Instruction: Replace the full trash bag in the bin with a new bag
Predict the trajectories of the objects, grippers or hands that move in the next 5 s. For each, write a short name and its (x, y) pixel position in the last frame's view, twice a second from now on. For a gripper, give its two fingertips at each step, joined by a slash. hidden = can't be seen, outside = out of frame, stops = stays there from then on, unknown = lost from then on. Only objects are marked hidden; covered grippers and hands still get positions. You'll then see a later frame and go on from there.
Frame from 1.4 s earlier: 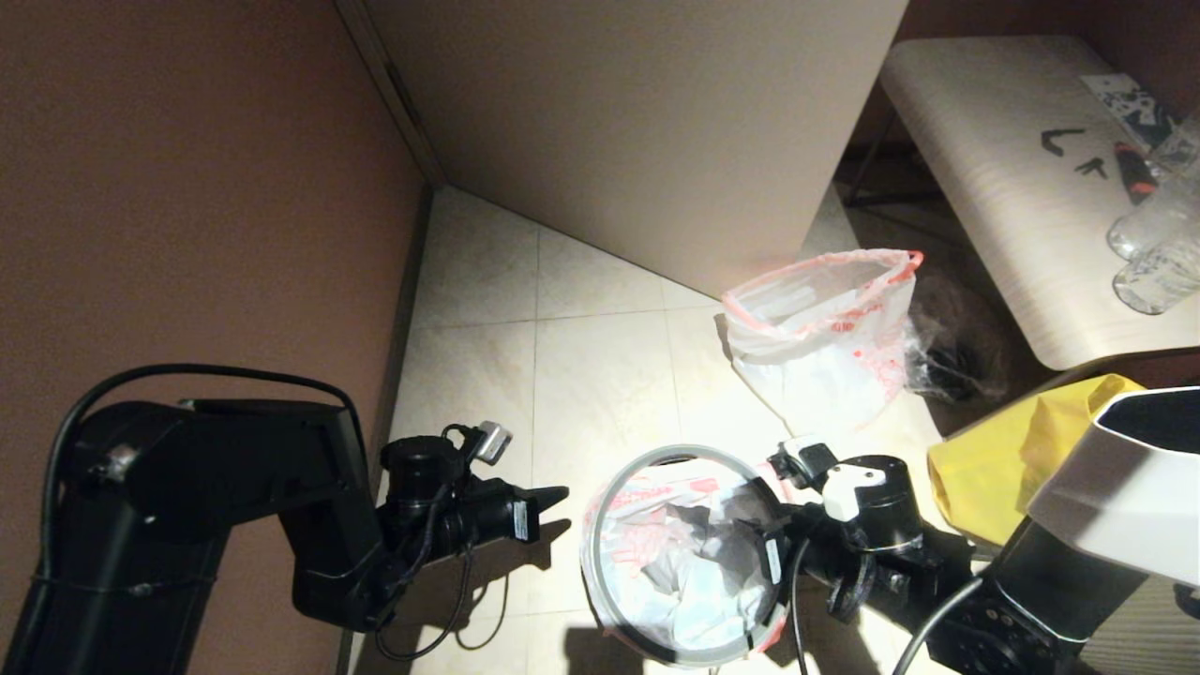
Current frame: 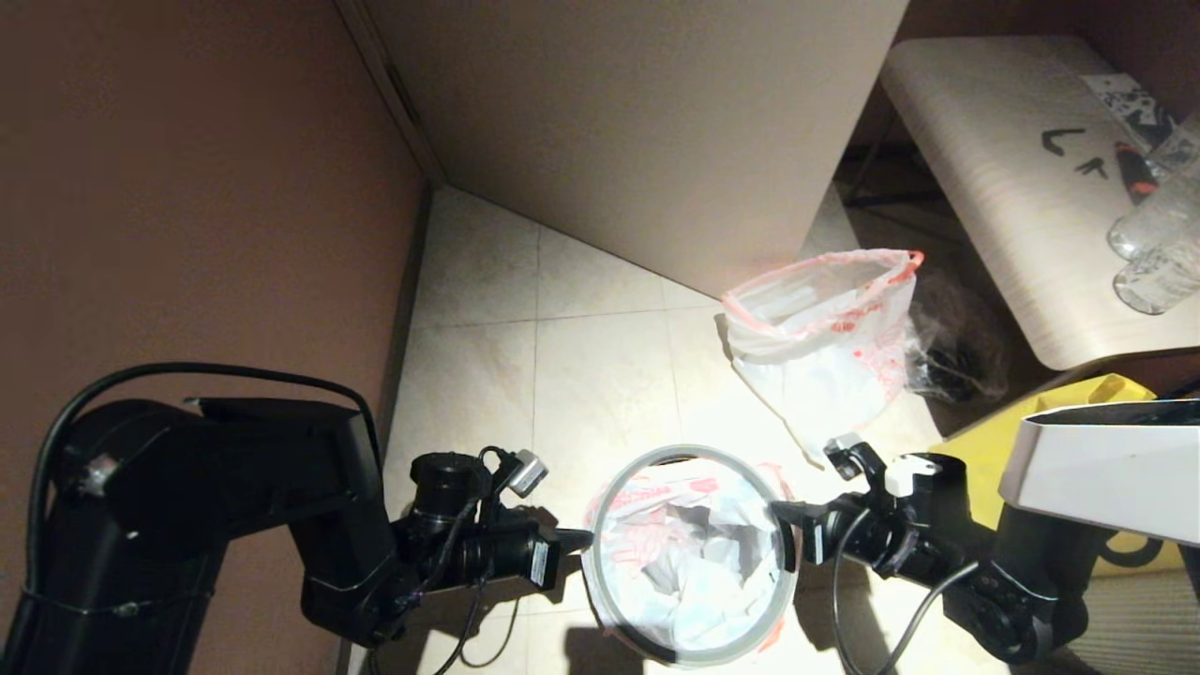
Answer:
robot's left gripper: (590, 537)/(591, 537) (590, 538)/(591, 539) (582, 531)/(583, 531) (588, 527)/(589, 527) (597, 536)/(598, 537) (597, 540)/(598, 541) (594, 468)/(595, 468) (437, 409)/(438, 409) (312, 390)/(314, 390) (76, 400)/(80, 400) outside
robot's right gripper: (776, 505)/(777, 505) (775, 510)/(775, 510) (767, 510)/(768, 510) (769, 507)/(770, 506) (776, 513)/(777, 513) (775, 518)/(776, 518) (807, 474)/(809, 473) (947, 439)/(949, 439) (1128, 468)/(1131, 468) outside outside

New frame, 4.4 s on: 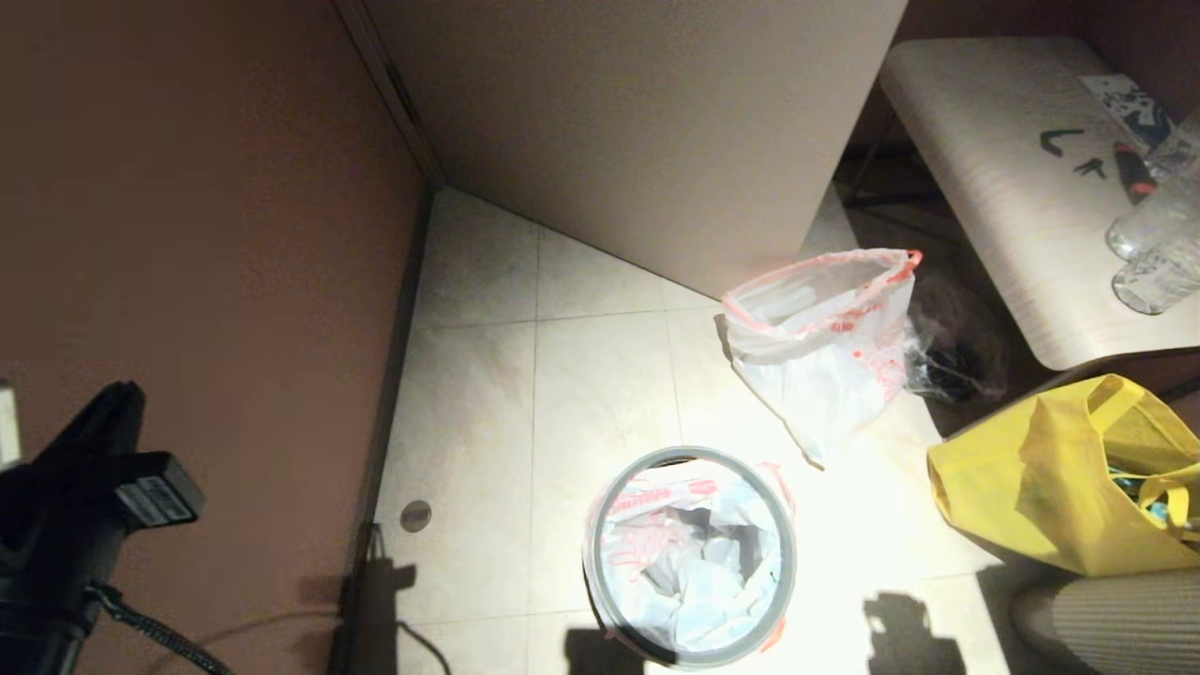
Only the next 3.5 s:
robot's left gripper: (131, 396)/(134, 395) outside outside outside outside outside stops

